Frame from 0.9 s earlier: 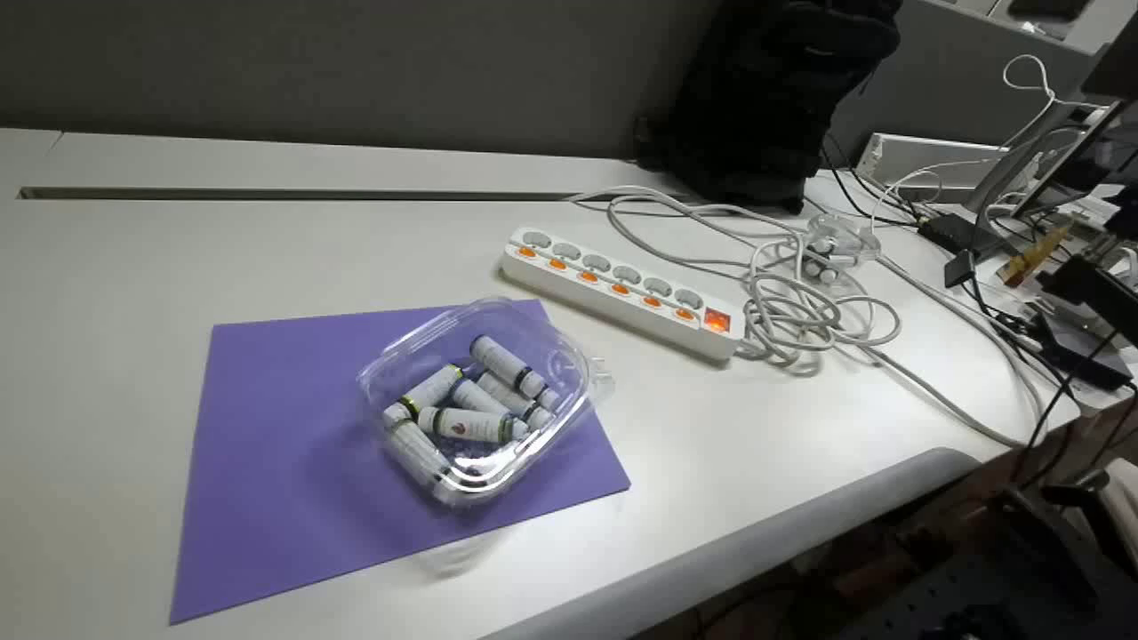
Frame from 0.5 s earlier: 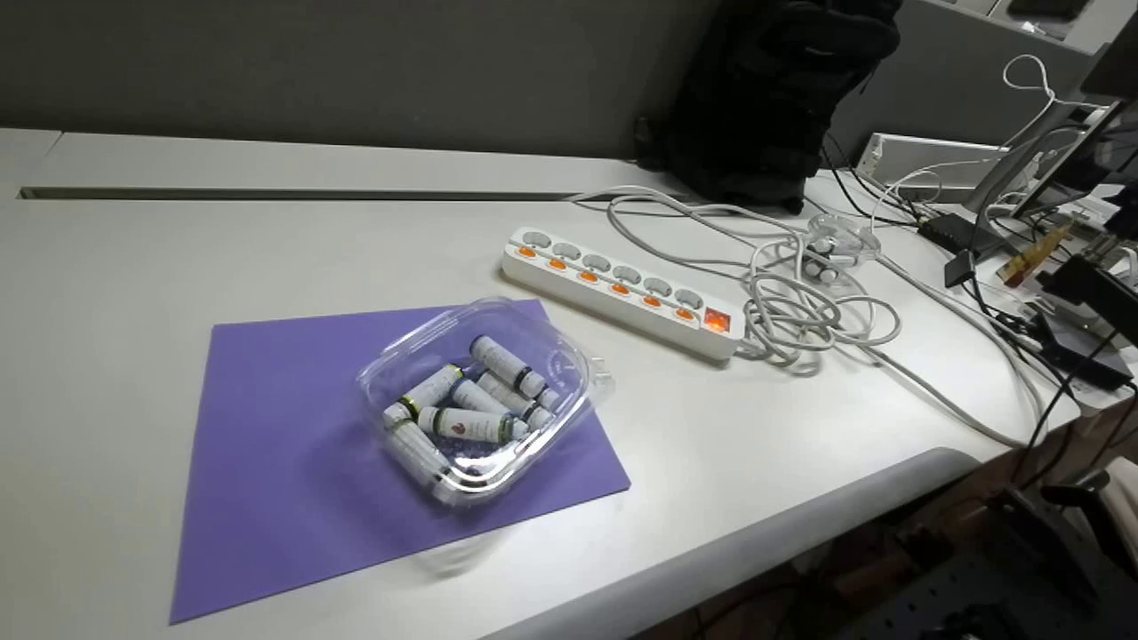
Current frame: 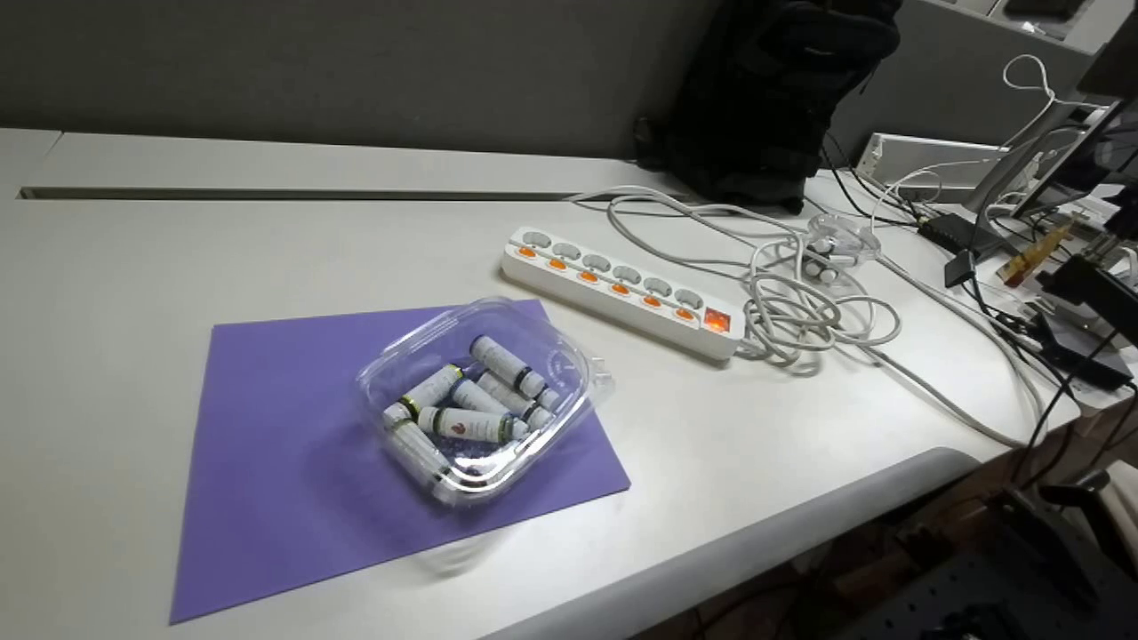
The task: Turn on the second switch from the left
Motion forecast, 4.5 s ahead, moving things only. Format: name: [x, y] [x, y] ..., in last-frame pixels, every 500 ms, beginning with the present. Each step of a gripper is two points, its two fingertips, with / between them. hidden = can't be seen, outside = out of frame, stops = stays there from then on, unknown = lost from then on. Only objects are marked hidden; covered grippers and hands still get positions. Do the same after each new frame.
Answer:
black two-finger robot gripper: [1022, 20]/[1051, 27] [923, 83]/[938, 92] [743, 148]/[757, 153] [668, 165]/[678, 169] [657, 168]/[666, 172] [631, 188]/[640, 191] [600, 214]/[608, 217] [568, 240]/[575, 242] [557, 259]/[566, 261] [555, 266]/[563, 267]

